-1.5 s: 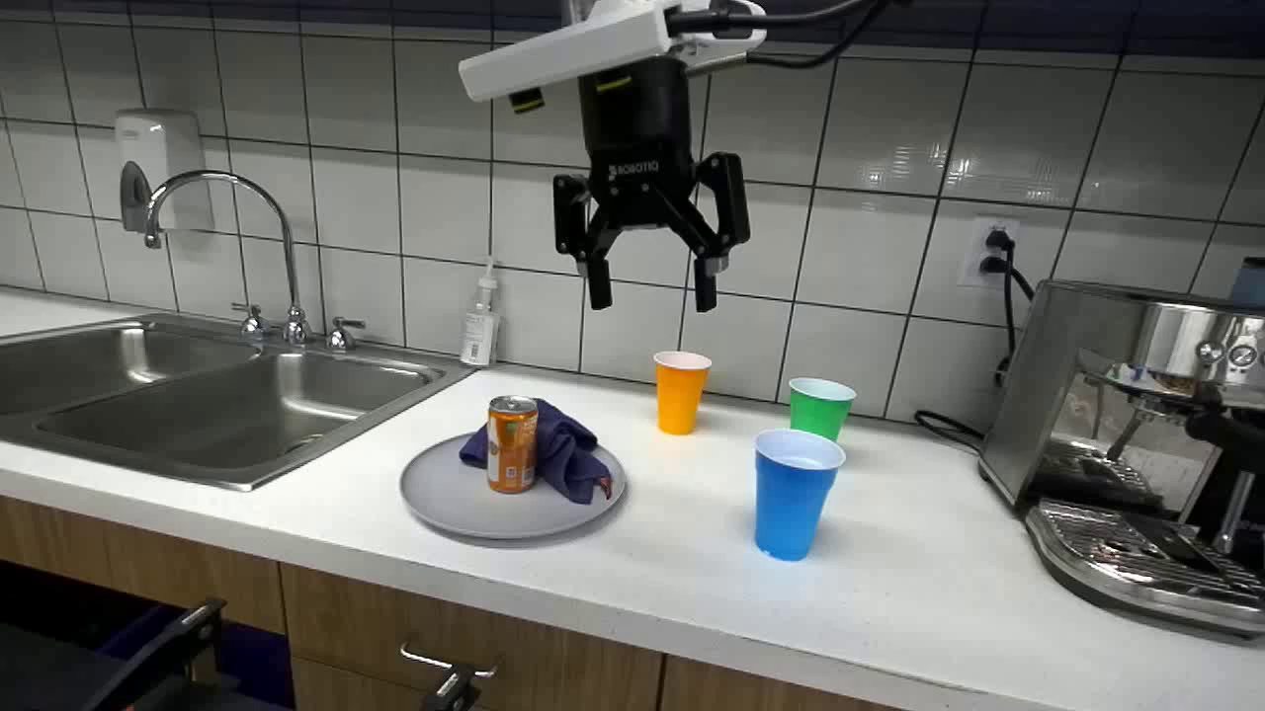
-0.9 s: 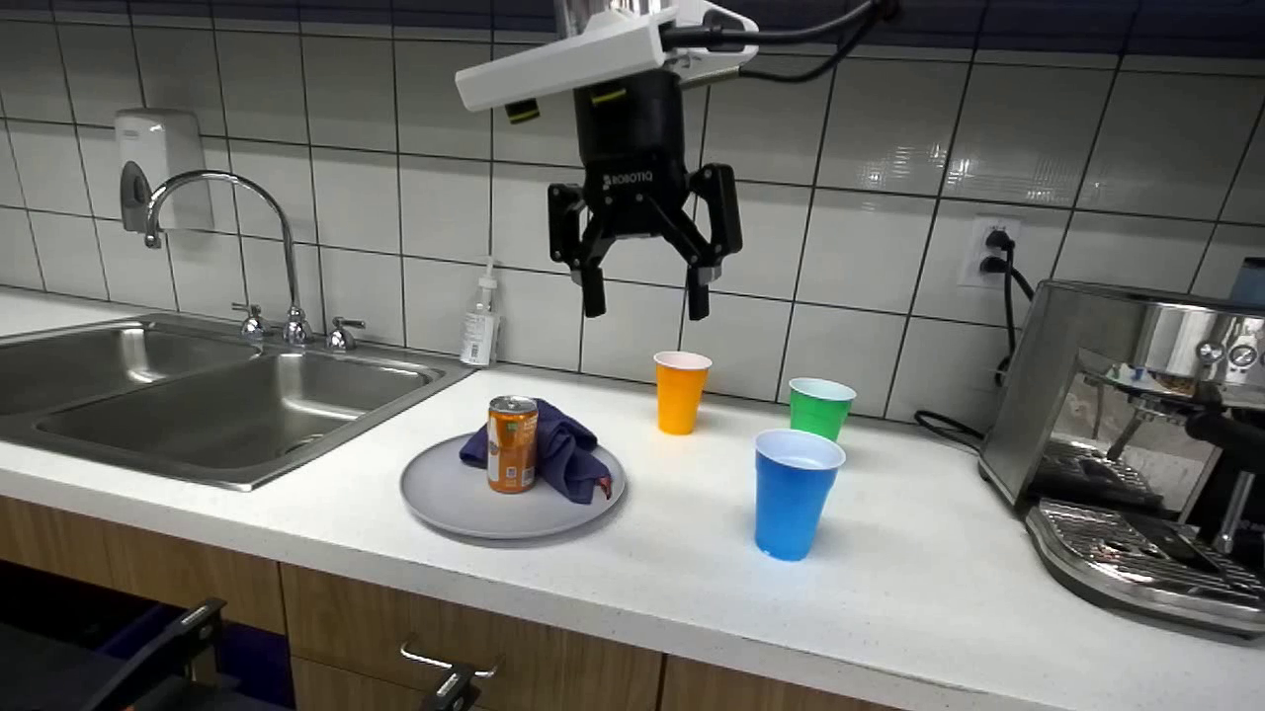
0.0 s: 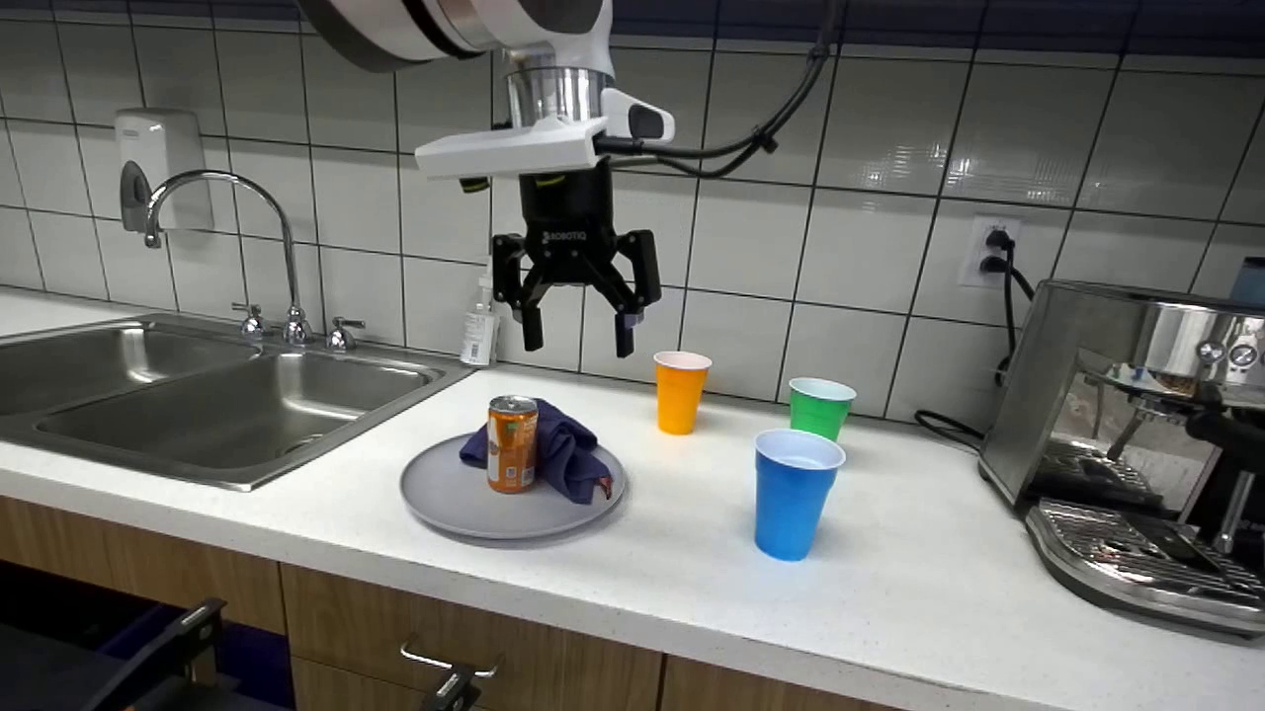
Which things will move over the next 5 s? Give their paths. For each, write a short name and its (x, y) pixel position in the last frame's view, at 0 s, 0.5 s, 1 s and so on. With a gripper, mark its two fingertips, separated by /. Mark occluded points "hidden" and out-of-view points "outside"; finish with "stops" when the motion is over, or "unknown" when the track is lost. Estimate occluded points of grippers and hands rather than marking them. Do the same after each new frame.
orange drink can: (512, 444) (512, 444) (512, 444) (512, 444) (512, 444) (512, 444) (513, 444) (512, 443) (498, 429) (463, 402) (407, 403)
gripper: (623, 354)/(537, 351) (569, 359)/(490, 350) (551, 373)/(477, 362) (549, 395)/(479, 383) (547, 414)/(480, 402) (544, 423)/(479, 411) (538, 429)/(483, 419) (532, 431)/(490, 423) (522, 413)/(479, 406) (483, 383)/(438, 379) (422, 377)/(373, 375)

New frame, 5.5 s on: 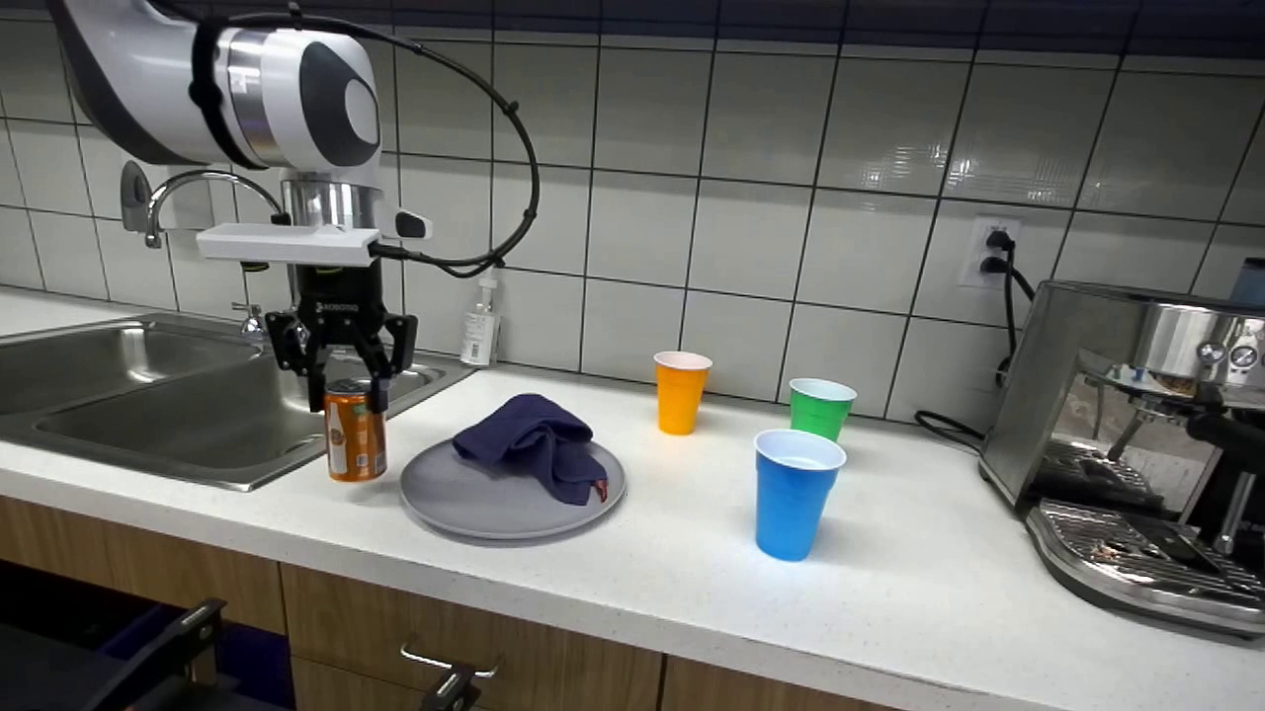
orange drink can: (354, 431) (348, 447) (346, 450) (346, 455) stops
gripper: (379, 409)/(323, 408) (372, 424)/(315, 424) (372, 427)/(313, 427) (372, 430)/(313, 430) (380, 424)/(304, 426) (406, 380)/(318, 379) (465, 361)/(384, 355) (511, 355)/(437, 345) (508, 357)/(434, 347) (506, 371)/(441, 358) (508, 390)/(463, 372)

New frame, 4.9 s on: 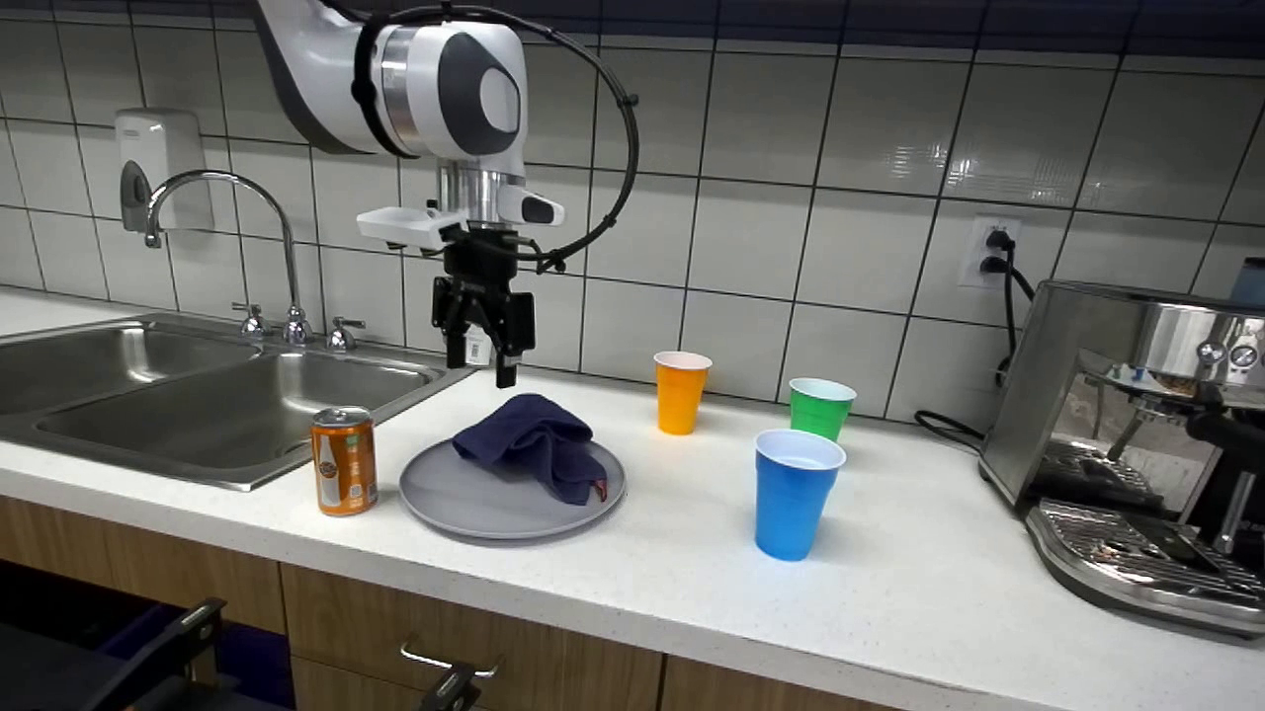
dark blue cloth: (536, 442) (536, 442) (536, 443) (536, 445) (537, 448) (538, 448) (538, 445) (540, 419) (521, 394) (499, 386) (478, 380)
gripper: (506, 385)/(457, 369) (509, 405)/(478, 385) (515, 427)/(498, 406) (523, 457)/(511, 436) (523, 463)/(516, 448) (520, 457)/(518, 454) (521, 449)/(520, 447) (525, 397)/(523, 395) (511, 366)/(509, 364) (491, 350)/(489, 348) (467, 345)/(465, 343)

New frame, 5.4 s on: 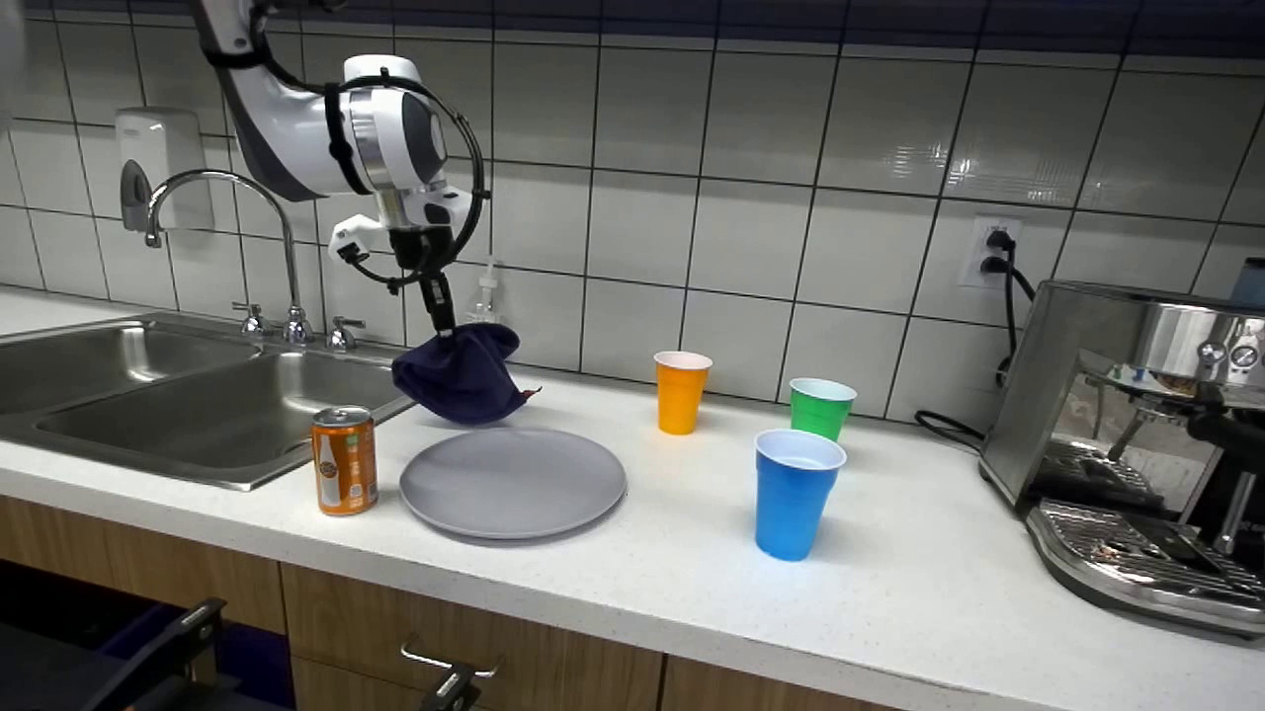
dark blue cloth: (461, 375) (462, 386) (462, 395) (461, 400) stops
gripper: (450, 349)/(449, 347) (449, 367)/(448, 364) (458, 379)/(456, 376) (466, 378)/(458, 364) (491, 371)/(481, 352) (540, 374)/(533, 356) (544, 378)/(537, 360) (544, 378)/(537, 360) (546, 378)/(539, 359) (576, 372)/(574, 350) (616, 363)/(618, 339)

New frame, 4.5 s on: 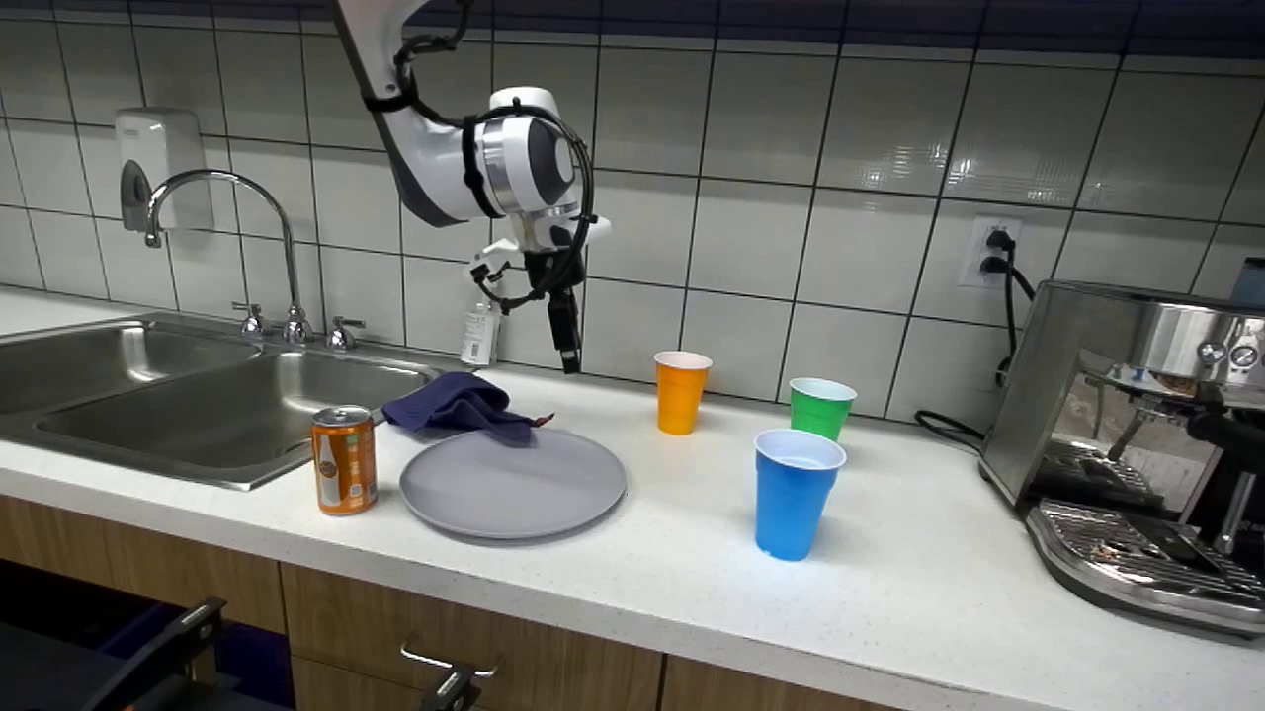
orange plastic cup: (680, 391) (680, 391) (680, 391) (680, 391) (680, 391) (680, 391) (678, 389) (676, 375) (659, 361) (627, 353) (590, 350)
gripper: (573, 372)/(571, 351) (613, 363)/(616, 339) (640, 366)/(645, 341) (660, 380)/(667, 354) (666, 390)/(674, 364) (670, 394)/(674, 379) (675, 387)/(675, 386) (676, 379)/(676, 378) (670, 353)/(670, 352) (635, 348)/(635, 348) (597, 347)/(597, 346)

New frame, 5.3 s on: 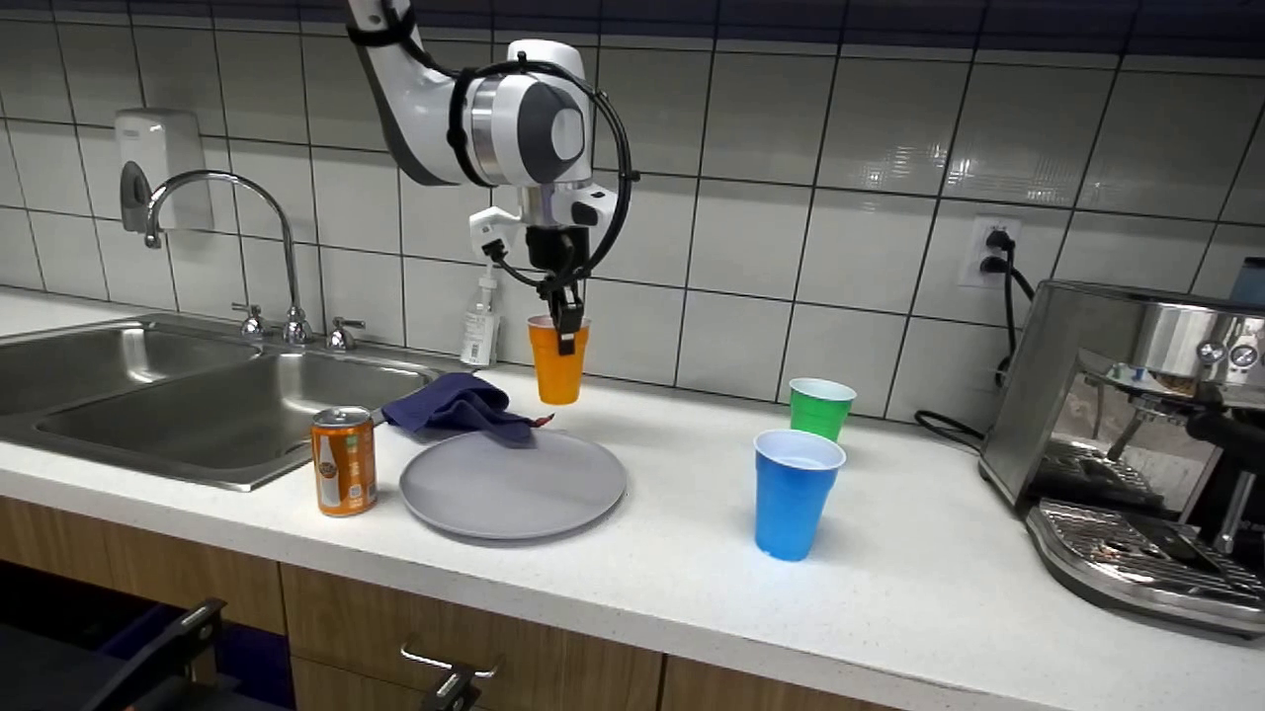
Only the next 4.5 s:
orange plastic cup: (557, 357) (522, 370) (498, 391) (480, 401) (472, 407) (468, 411) stops
gripper: (568, 353)/(568, 353) (535, 365)/(535, 364) (513, 384)/(512, 383) (496, 393)/(495, 392) (490, 398)/(489, 397) (487, 404)/(486, 404) (490, 410)/(481, 404) (516, 389)/(486, 370) (555, 370)/(521, 346) (552, 373)/(519, 350)

